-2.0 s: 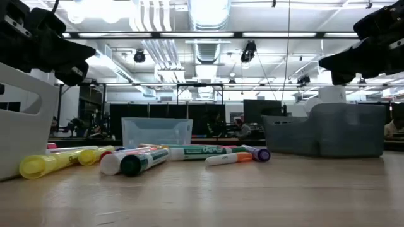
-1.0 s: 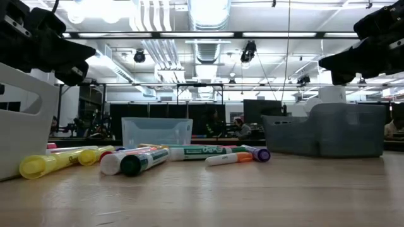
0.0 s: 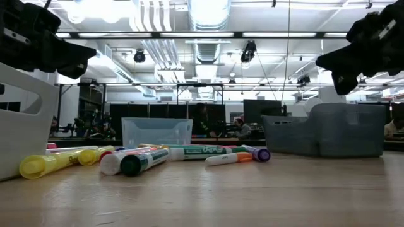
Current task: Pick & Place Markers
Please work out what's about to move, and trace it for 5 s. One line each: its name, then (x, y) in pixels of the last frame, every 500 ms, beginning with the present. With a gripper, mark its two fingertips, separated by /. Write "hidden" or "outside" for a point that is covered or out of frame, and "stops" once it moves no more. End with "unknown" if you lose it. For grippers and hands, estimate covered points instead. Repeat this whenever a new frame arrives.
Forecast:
purple marker: (255, 153) (255, 153) (255, 153) (255, 153) (255, 153) (256, 153) (258, 153) (259, 153) (261, 152) (258, 142) (261, 109)
robot's left gripper: (93, 61)/(93, 61) (98, 45)/(98, 45) (98, 36)/(98, 36) (98, 39)/(98, 39) (98, 38)/(98, 38) (98, 35)/(98, 35) stops
robot's right gripper: (317, 62)/(316, 63) (315, 44)/(314, 46) (302, 46)/(301, 48) (231, 46)/(232, 48) (233, 83)/(234, 83) (238, 117)/(247, 115) (241, 130)/(253, 128) (250, 154)/(259, 150) (250, 159)/(255, 156) (246, 151)/(249, 149) (241, 108)/(243, 108)

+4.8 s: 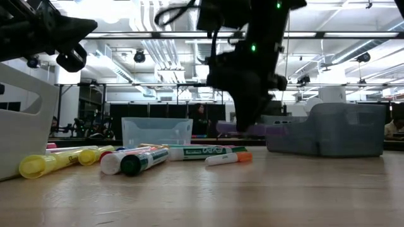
purple marker: (252, 129) (273, 79) (312, 92) (314, 97) hidden hidden hidden hidden hidden hidden hidden
robot's left gripper: (98, 32)/(98, 32) (98, 32)/(98, 32) (98, 33)/(98, 33) (98, 33)/(98, 33) (98, 33)/(98, 33) (98, 33)/(98, 33) (98, 33)/(98, 33) (98, 34)/(98, 34) (106, 65)/(106, 65) (102, 92)/(104, 88) (83, 102)/(88, 101)
robot's right gripper: (241, 130)/(243, 129) (264, 81)/(266, 81) (302, 94)/(305, 93) (305, 101)/(308, 99) (296, 100)/(304, 97) (292, 97)/(300, 94) (268, 90)/(274, 90) (232, 67)/(234, 70) (221, 75)/(222, 78) stops

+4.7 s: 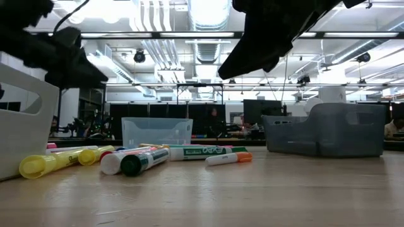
pink highlighter: (43, 148) (43, 148) (43, 148) (43, 148) (44, 148) (91, 126) (127, 82) (134, 44) (146, 28) (165, 23) (176, 21)
robot's left gripper: (104, 89)/(107, 84) (69, 114)/(75, 115) (54, 130)/(60, 133) (55, 143)/(60, 146) (73, 144)/(75, 145) (124, 122)/(125, 121) (157, 64)/(157, 60) (157, 20)/(155, 15) (160, 3)/outside outside outside
robot's right gripper: (220, 75)/(220, 78) (220, 75)/(220, 78) (220, 75)/(220, 78) (220, 75)/(220, 77) (220, 75)/(220, 77) (220, 75)/(220, 77) (214, 69)/(215, 71) (191, 60)/(195, 65) (172, 17)/(180, 30) stops

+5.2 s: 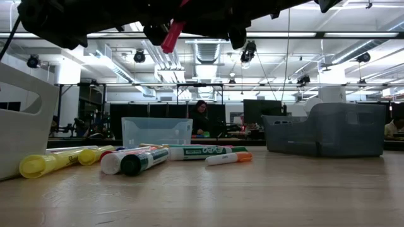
pink highlighter: (179, 22) (178, 24) (186, 34) (241, 73) (285, 91) (309, 108) (309, 108) hidden hidden hidden hidden
robot's left gripper: outside outside outside (199, 9)/outside (199, 14)/outside (199, 22)/outside (199, 23)/outside (199, 23)/outside (175, 18)/outside (147, 34)/(143, 15) (148, 44)/(144, 26)
robot's right gripper: (174, 20)/(179, 30) (175, 22)/(177, 26) (180, 38)/(182, 41) (239, 79)/(241, 79) (283, 96)/(286, 96) (306, 112)/(310, 111) (305, 113)/(310, 111) (301, 112)/(311, 110) (298, 111)/(310, 109) (284, 109)/(295, 108) (208, 69)/(217, 74)

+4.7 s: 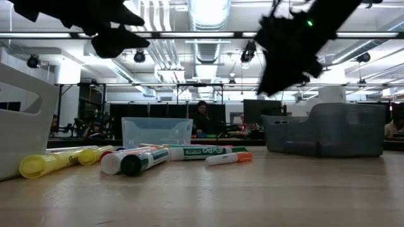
pink highlighter: (210, 149) (210, 149) (210, 149) (210, 149) (213, 143) (218, 134) (233, 110) (266, 78) (294, 74) (311, 101) (309, 118)
robot's left gripper: (147, 42)/(143, 25) (147, 35)/(140, 15) (144, 32)/(136, 11) (143, 32)/(134, 10) (143, 32)/(134, 10) (142, 33)/(134, 12) (142, 35)/(133, 14) stops
robot's right gripper: (255, 93)/(264, 95) (206, 88)/(214, 91) (193, 125)/(203, 125) (197, 144)/(205, 140) (200, 157)/(206, 154) (205, 150)/(207, 150) (222, 111)/(225, 110) (261, 75)/(263, 74) (283, 78)/(286, 77) (301, 105)/(304, 103) (298, 123)/(301, 120)

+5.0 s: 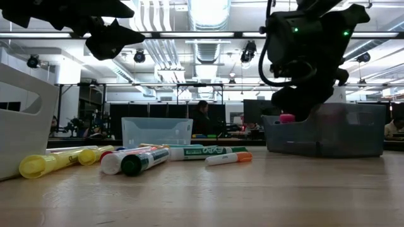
teal green highlighter: (191, 149) (191, 149) (191, 149) (191, 149) (191, 149) (191, 149) (191, 149) (191, 149) (192, 149) (192, 149) (204, 119)
robot's right gripper: (298, 123)/(301, 120) (294, 122)/(299, 119) (281, 113)/(289, 108) (233, 77)/(242, 76) (214, 86)/(221, 88) (206, 94)/(212, 98) (191, 116)/(196, 117) (198, 125)/(203, 126) (194, 158)/(199, 157) (197, 155)/(199, 155) (209, 121)/(211, 121)

